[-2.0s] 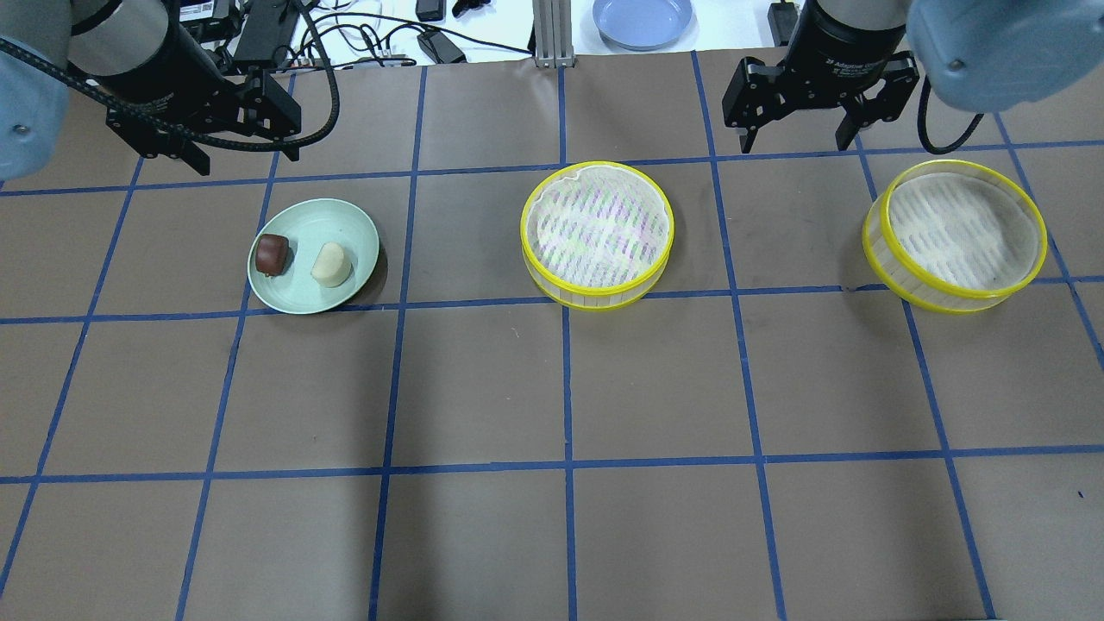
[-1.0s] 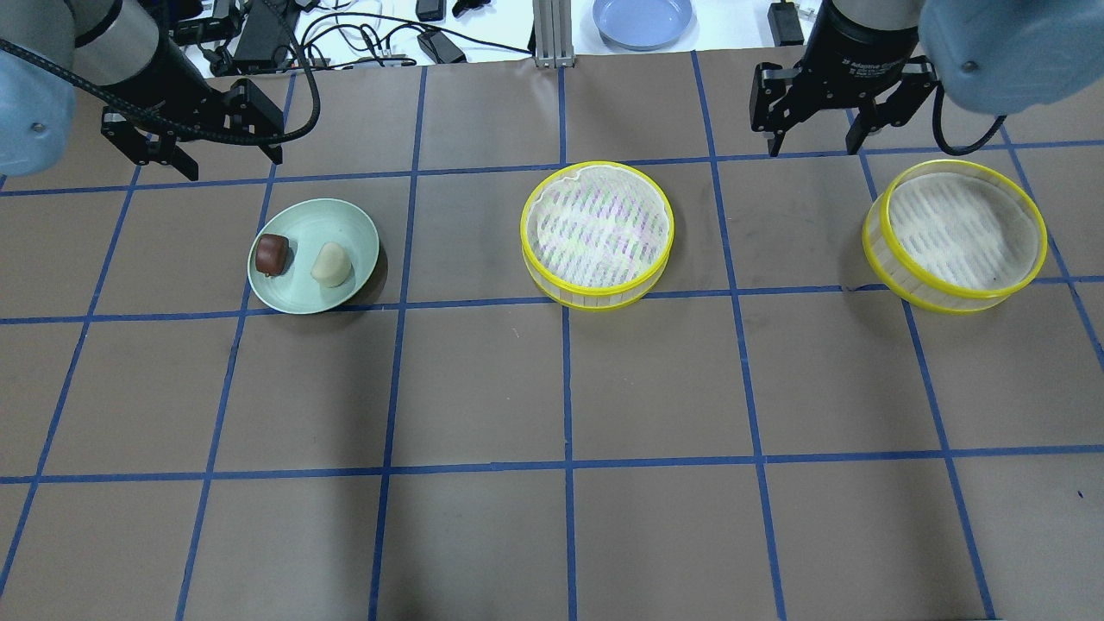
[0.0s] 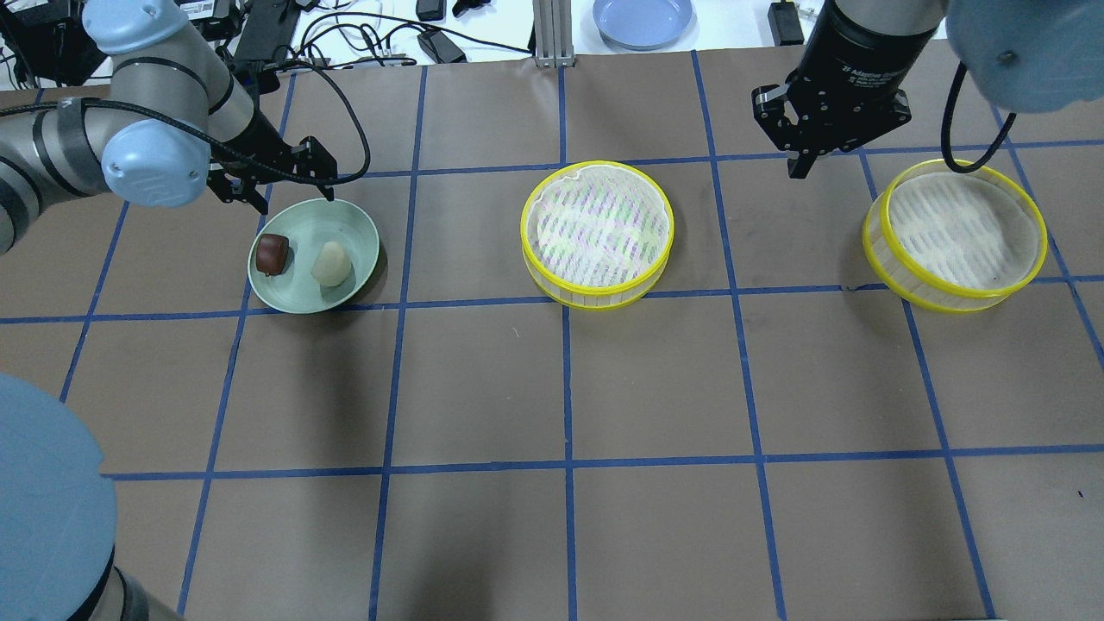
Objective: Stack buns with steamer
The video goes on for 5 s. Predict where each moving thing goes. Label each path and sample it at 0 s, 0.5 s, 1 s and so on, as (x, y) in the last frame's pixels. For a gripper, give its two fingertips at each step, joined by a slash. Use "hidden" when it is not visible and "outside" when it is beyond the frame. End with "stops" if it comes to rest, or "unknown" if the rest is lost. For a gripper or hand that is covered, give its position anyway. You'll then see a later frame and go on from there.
white bun: (331, 264) (331, 264) (331, 264) (328, 253) (399, 239) (480, 224) (561, 209) (583, 196) (587, 179) (567, 246) (566, 250)
robot's left gripper: (269, 210)/(330, 197) (294, 258)/(350, 246) (310, 276)/(356, 267) (327, 257)/(337, 255) (351, 197)/(358, 194) (473, 150)/(478, 146) (568, 190)/(571, 186) (572, 221)/(605, 187) (549, 189)/(595, 144) (428, 151)/(480, 114) (291, 172)/(353, 161)
robot's right gripper: (794, 173)/(795, 173) (772, 151)/(833, 153) (779, 170)/(843, 173) (816, 182)/(817, 182) (810, 179)/(825, 180) (773, 173)/(857, 181) (767, 160)/(863, 168) (772, 156)/(869, 162) (830, 137)/(925, 139) (907, 133)/(995, 128) (975, 161)/(1043, 153)

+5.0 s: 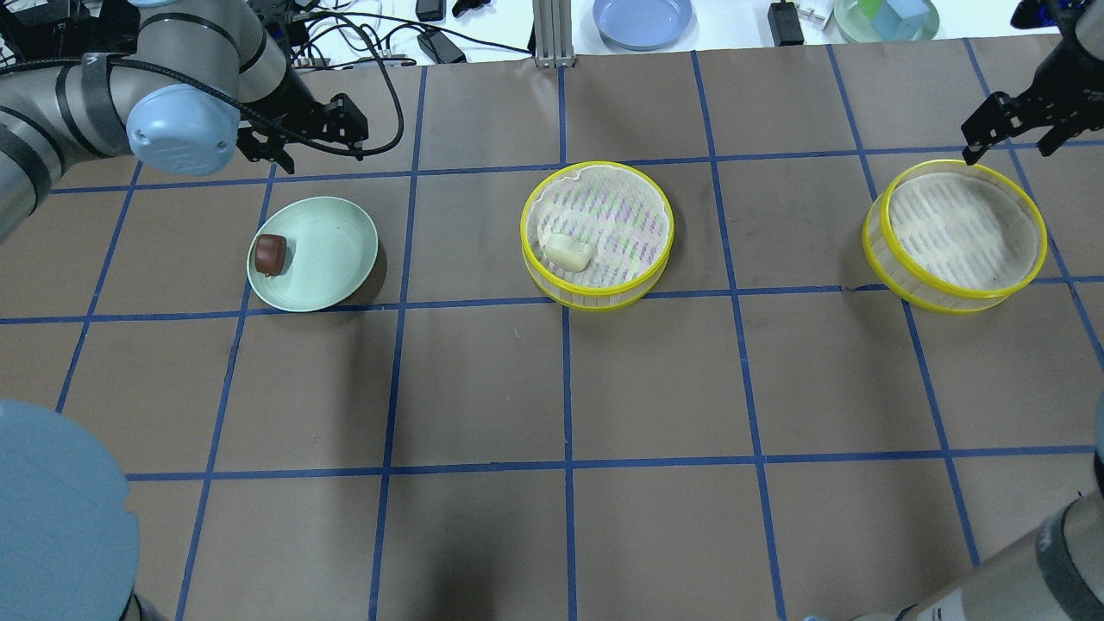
brown bun: (271, 255) (271, 255) (271, 255) (272, 255) (277, 253) (268, 224) (262, 200) (260, 191) (268, 187) (271, 181) (274, 181)
yellow-rimmed steamer basket: (954, 236) (954, 236) (954, 236) (954, 236) (952, 235) (930, 205) (827, 178) (692, 175) (606, 201) (597, 208) (597, 214)
robot's left gripper: (299, 169)/(361, 155) (253, 213)/(314, 211) (257, 234)/(316, 234) (255, 238)/(311, 241) (277, 239)/(291, 239) (271, 210)/(279, 211) (262, 183)/(268, 183) (260, 175)/(266, 174) (266, 172)/(272, 171) stops
robot's right gripper: (971, 157)/(1041, 149) (1007, 192)/(1069, 180) (1008, 217)/(1051, 208) (1009, 226)/(1032, 221) (1022, 217)/(1027, 216) (1011, 193)/(1017, 193) (916, 162)/(922, 162) (765, 172)/(772, 172) (688, 210)/(694, 211) (674, 220)/(679, 221) (674, 227)/(680, 228)

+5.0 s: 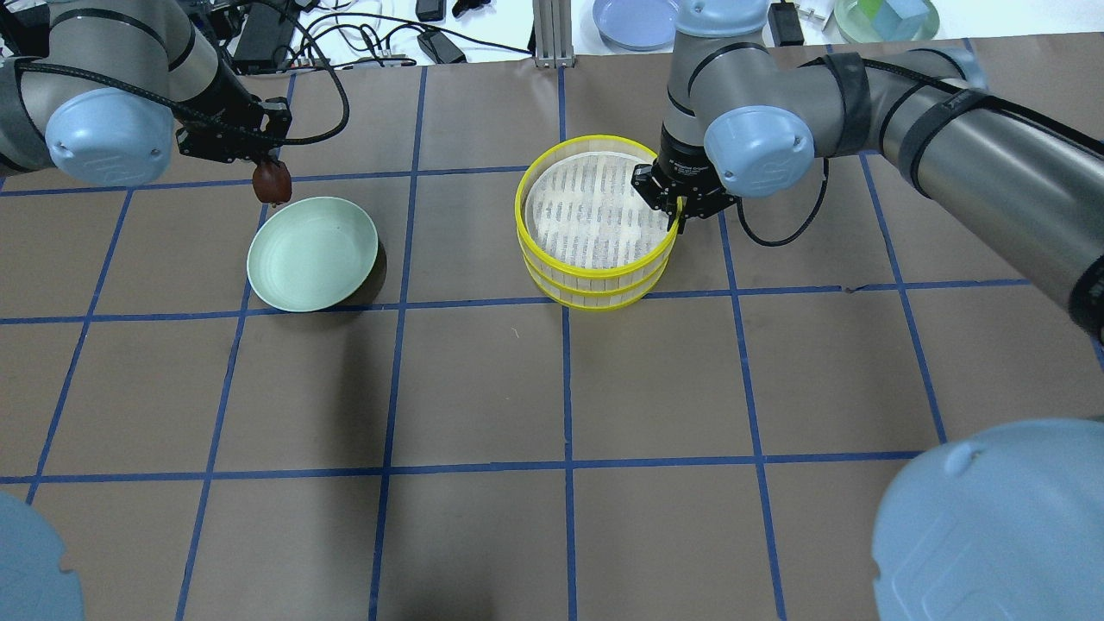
brown bun: (273, 181) (284, 177) (294, 174) (337, 165) (458, 157) (530, 173) (561, 200) (566, 190) (571, 181) stops
robot's left gripper: (269, 166)/(275, 164) (280, 163)/(285, 161) (288, 160)/(293, 157) (325, 152)/(330, 149) (446, 142)/(451, 138) (540, 157)/(545, 152) (533, 180)/(570, 145) (450, 172)/(511, 143) (317, 157)/(388, 139) (234, 165)/(313, 155) (218, 182)/(299, 172)
robot's right gripper: (674, 227)/(680, 228) (673, 223)/(679, 224) (672, 226)/(678, 228) (661, 210)/(696, 217) (689, 173)/(766, 181) (749, 182)/(838, 177) (755, 183)/(845, 175) (756, 182)/(846, 173) (759, 176)/(850, 167) (770, 160)/(866, 152) (767, 158)/(862, 151)

